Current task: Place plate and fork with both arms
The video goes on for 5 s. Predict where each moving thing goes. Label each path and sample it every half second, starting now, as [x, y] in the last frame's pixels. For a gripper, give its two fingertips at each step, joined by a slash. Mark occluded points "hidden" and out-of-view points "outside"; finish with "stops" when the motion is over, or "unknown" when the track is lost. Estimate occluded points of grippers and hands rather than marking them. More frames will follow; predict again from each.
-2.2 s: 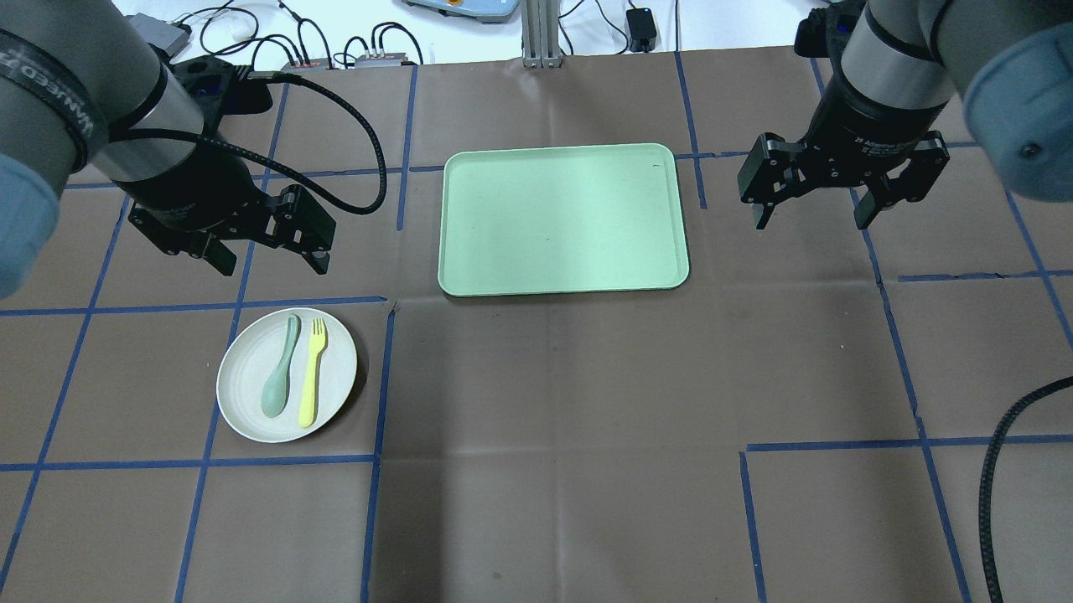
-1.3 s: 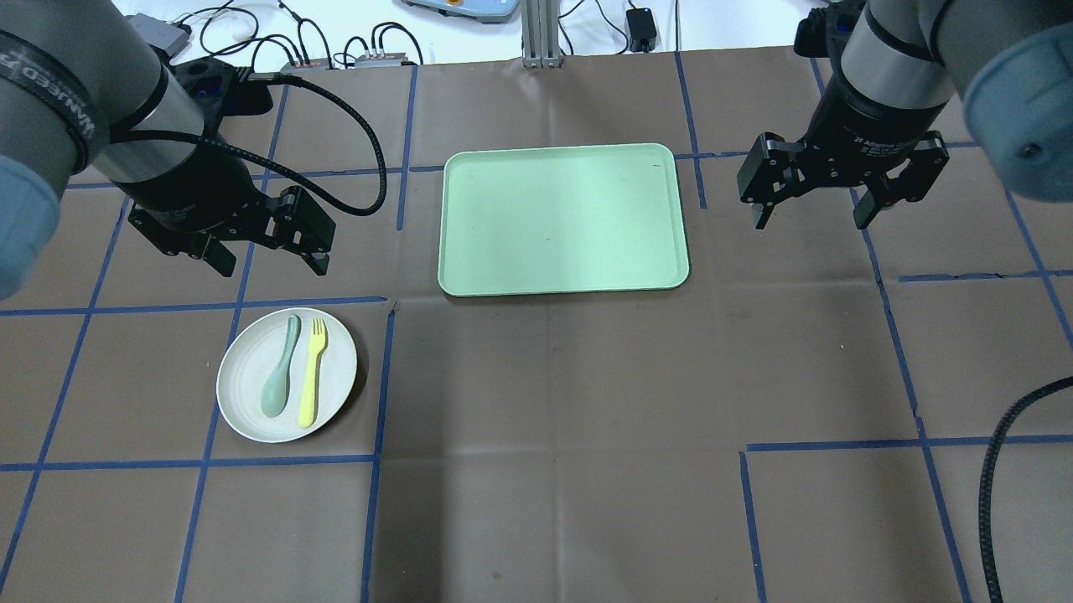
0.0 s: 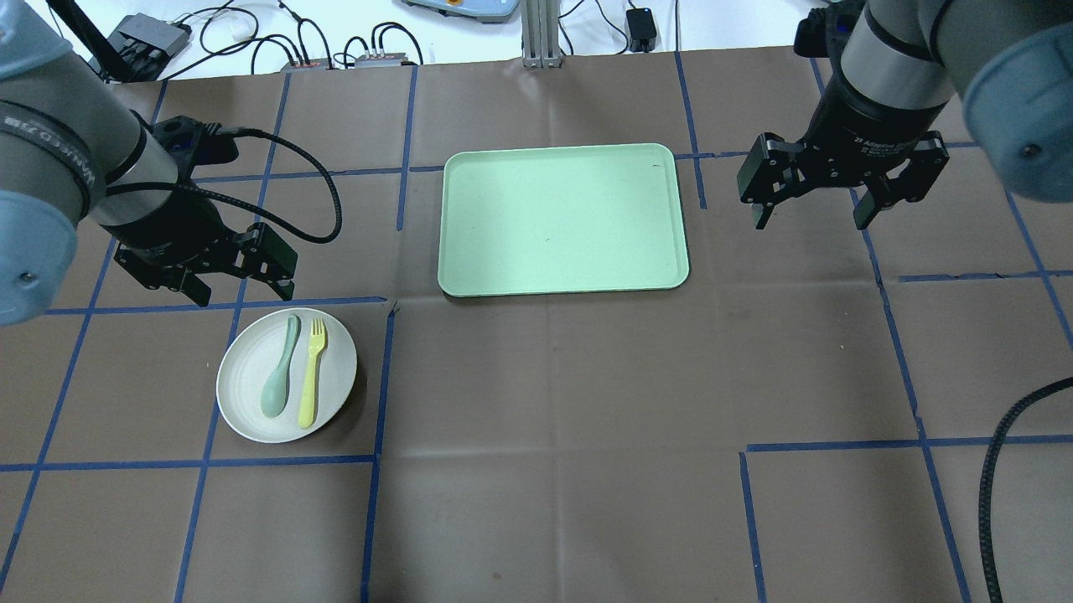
white round plate: [287, 375] [287, 375] [287, 375] [287, 375] [287, 375] [287, 374] [291, 371] [294, 368] [297, 357] [327, 322] [406, 270]
yellow plastic fork: [312, 372] [312, 372] [312, 372] [312, 372] [312, 372] [312, 371] [315, 367] [318, 363] [320, 353] [350, 320] [428, 270]
grey-green spoon: [280, 368] [280, 368] [280, 368] [280, 368] [280, 368] [281, 368] [283, 364] [286, 361] [287, 352] [317, 317] [395, 266]
robot's left gripper: [212, 299]/[288, 293] [181, 326]/[247, 323] [166, 354]/[225, 347] [174, 365]/[225, 359] [191, 369]/[236, 363] [211, 372]/[243, 367] [223, 373]/[242, 370] [233, 369]/[239, 368] [233, 360]/[235, 360] [259, 327]/[261, 327] [334, 267]/[336, 266]

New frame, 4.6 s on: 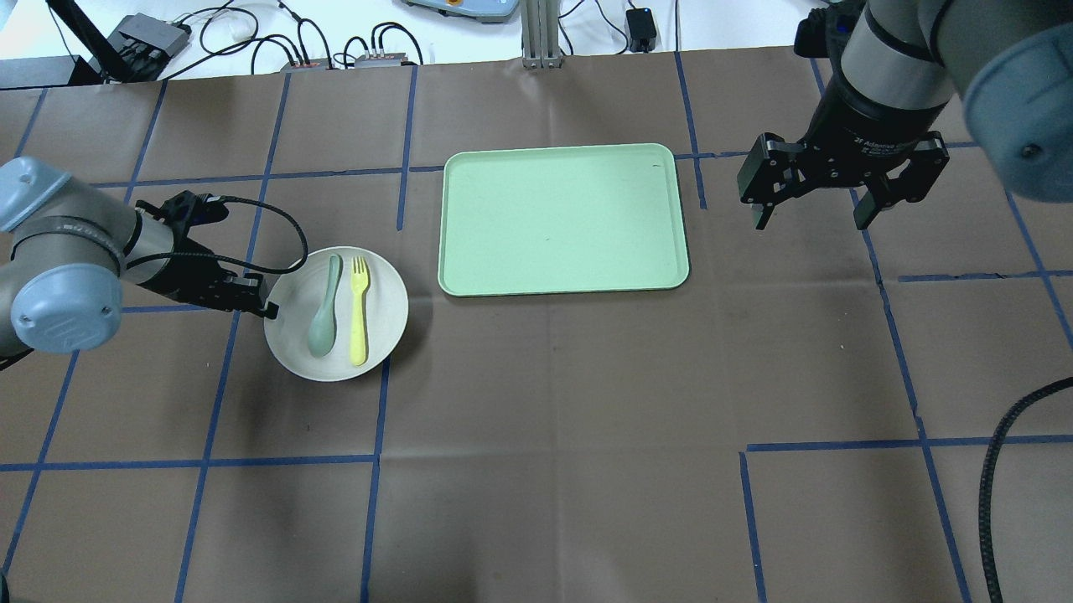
white round plate: [335, 313] [430, 256] [519, 215] [549, 204] [554, 205] [553, 209] stops
yellow plastic fork: [359, 312] [451, 257] [537, 217] [566, 205] [571, 206] [570, 211] [567, 217] stops
grey-green spoon: [325, 308] [419, 252] [506, 213] [535, 203] [541, 204] [540, 208] stops
robot's left gripper: [273, 312]/[275, 312] [359, 250]/[361, 250] [458, 205]/[460, 205] [490, 198]/[492, 198] [492, 204]/[494, 204] [491, 204]/[493, 204] [490, 205]/[492, 205] [484, 203]/[492, 203] [458, 187]/[491, 188] [369, 183]/[432, 186] [293, 235]/[370, 240]

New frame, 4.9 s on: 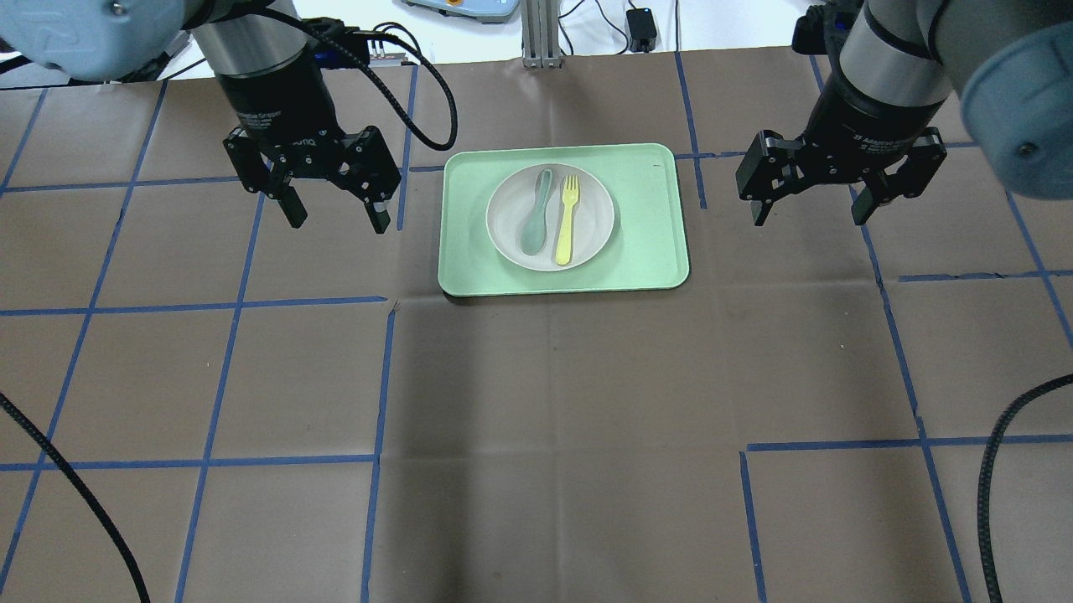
robot's left gripper: [304, 223]/[380, 228] [248, 277]/[332, 283] [229, 259]/[312, 273] [229, 236]/[314, 248] [206, 249]/[297, 254] [217, 267]/[305, 271] stops
robot's right gripper: [761, 217]/[853, 216] [745, 195]/[834, 195] [676, 145]/[755, 144] [584, 130]/[653, 130] [548, 154]/[611, 157] [545, 181]/[602, 182] [562, 208]/[600, 208] [562, 216]/[593, 216] [561, 218]/[591, 219] stops

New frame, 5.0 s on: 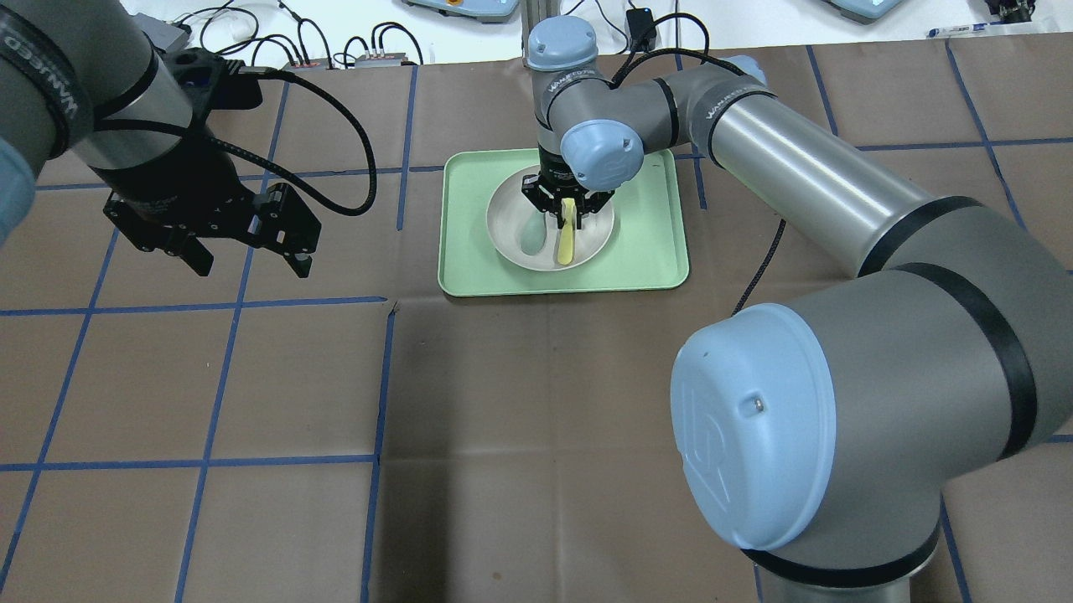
yellow plastic fork: [567, 219] [567, 219] [568, 216] [570, 205] [595, 199] [626, 203] [653, 210] [650, 215] [642, 219] stops
robot's right gripper: [566, 222]/[583, 222] [568, 221]/[580, 221] [569, 218]/[578, 218] [570, 206]/[580, 207] [587, 196]/[598, 196] [637, 201]/[647, 201] [654, 211]/[664, 211] [651, 218]/[658, 219] [643, 209]/[668, 210] [643, 182]/[705, 181] [699, 182]/[772, 179]

